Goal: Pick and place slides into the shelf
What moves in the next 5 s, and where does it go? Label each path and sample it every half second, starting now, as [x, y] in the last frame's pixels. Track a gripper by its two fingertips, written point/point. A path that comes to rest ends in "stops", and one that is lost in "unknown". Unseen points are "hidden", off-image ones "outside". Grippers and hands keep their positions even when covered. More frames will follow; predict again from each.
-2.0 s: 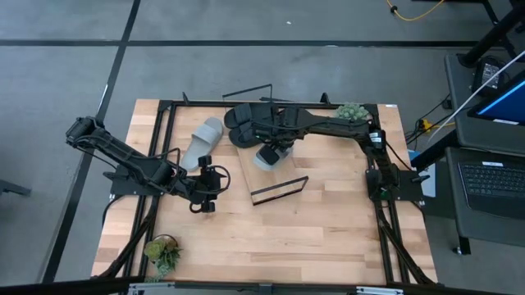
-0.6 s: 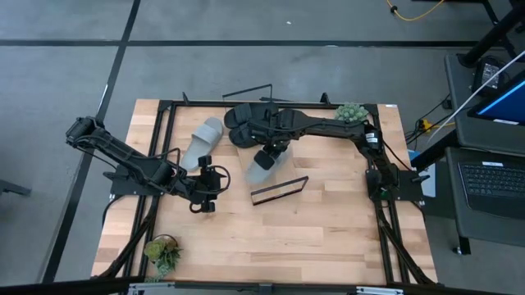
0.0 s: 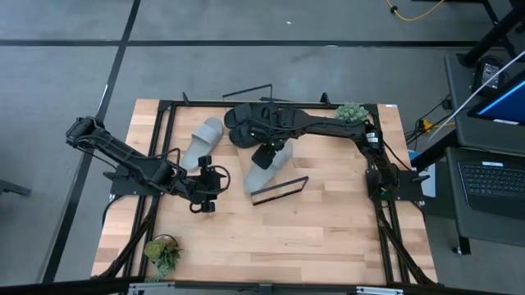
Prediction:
robot's left gripper: [227, 178]/[227, 188] [227, 178]/[228, 188] [228, 178]/[229, 188] [228, 178]/[229, 188] [235, 174]/[234, 185] [243, 179]/[241, 188] [249, 185]/[246, 194] [252, 182]/[248, 190] [251, 184]/[249, 190] [250, 185]/[250, 186] [249, 182]/[249, 182]
robot's right gripper: [268, 153]/[273, 147] [274, 136]/[276, 134] [275, 133]/[275, 133] [285, 136]/[285, 136] [305, 150]/[305, 150] [309, 160]/[309, 160] stops

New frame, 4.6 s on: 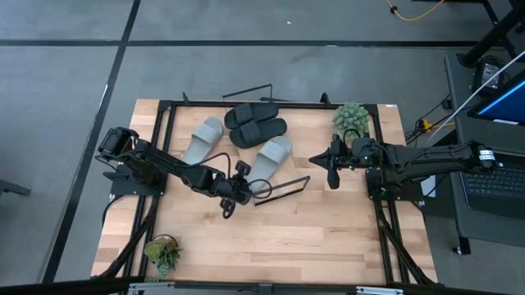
light gray slide sandal: [268, 163] [269, 161] [268, 158] [267, 157] [264, 158] [267, 157] [268, 153] stops
robot's left gripper: [250, 185]/[250, 186] [249, 179]/[249, 180] [245, 175]/[245, 175] [243, 172]/[243, 172] [238, 172]/[238, 172] [245, 170]/[245, 170] [245, 167]/[245, 167] [241, 164]/[241, 164] [238, 163]/[238, 163] [236, 158]/[235, 159] [236, 155]/[235, 157]

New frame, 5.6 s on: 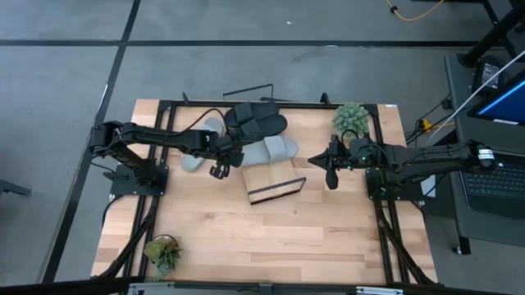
robot's left gripper: [236, 154]/[235, 156] [237, 150]/[235, 156] [237, 146]/[234, 155] [236, 149]/[232, 158] [229, 150]/[227, 156] [231, 164]/[230, 165] [235, 164]/[235, 164] [236, 164]/[236, 164] [228, 167]/[228, 167] [204, 165]/[204, 165] [196, 170]/[196, 170]

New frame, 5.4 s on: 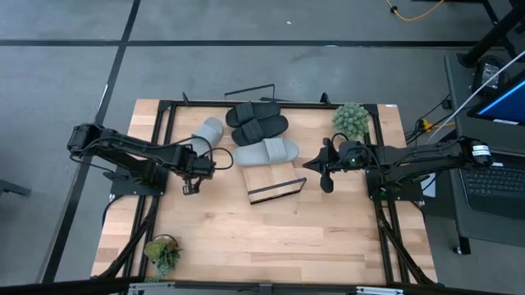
light gray slide sandal: [202, 144] [202, 144] [202, 144] [202, 144] [202, 144] [203, 144] [203, 144] [203, 136] [203, 119] [221, 115] [245, 131]
robot's left gripper: [193, 172]/[193, 172] [195, 171]/[195, 171] [195, 163]/[196, 169] [193, 165]/[196, 172] [195, 161]/[198, 168] [190, 161]/[195, 168] [193, 163]/[196, 167] [193, 165]/[193, 165] [188, 147]/[189, 147] [205, 141]/[205, 141] [220, 151]/[221, 151]

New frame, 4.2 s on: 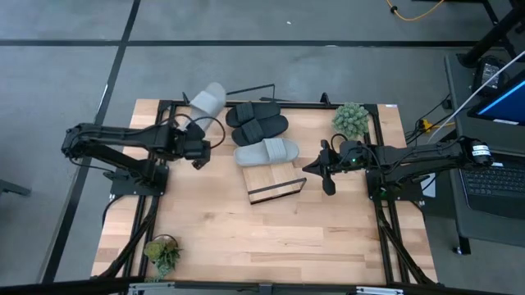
light gray slide sandal: [203, 112] [233, 117] [253, 140] [266, 158] [275, 171] stops
robot's left gripper: [194, 141]/[194, 141] [213, 143]/[213, 143] [228, 160]/[228, 160] [241, 177]/[241, 177] [249, 185]/[249, 185] [248, 189]/[248, 189] [246, 187]/[246, 187] [249, 188]/[249, 188] [249, 187]/[249, 189] [252, 187]/[251, 189] [253, 183]/[252, 188]
robot's right gripper: [303, 170]/[303, 170] [301, 168]/[301, 168] [307, 162]/[307, 162] [317, 163]/[317, 163] [319, 167]/[319, 166] [320, 167]/[319, 167] [320, 168]/[320, 167] [320, 168]/[320, 167] [320, 169]/[320, 168] [321, 172]/[321, 172] [321, 173]/[321, 172]

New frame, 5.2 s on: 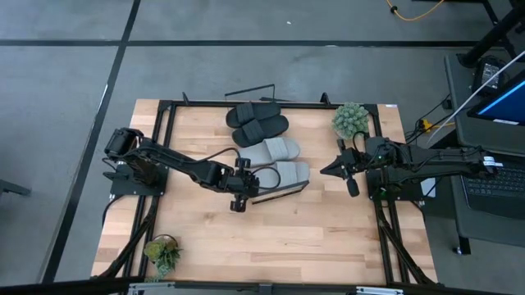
robot's left gripper: [253, 181]/[253, 189] [252, 183]/[251, 192] [244, 173]/[243, 179] [237, 165]/[237, 165] [233, 171]/[233, 171] [219, 165]/[219, 165] [215, 169]/[215, 169] [216, 170]/[216, 170] [216, 169]/[216, 169] [215, 164]/[215, 164] [212, 152]/[212, 152]

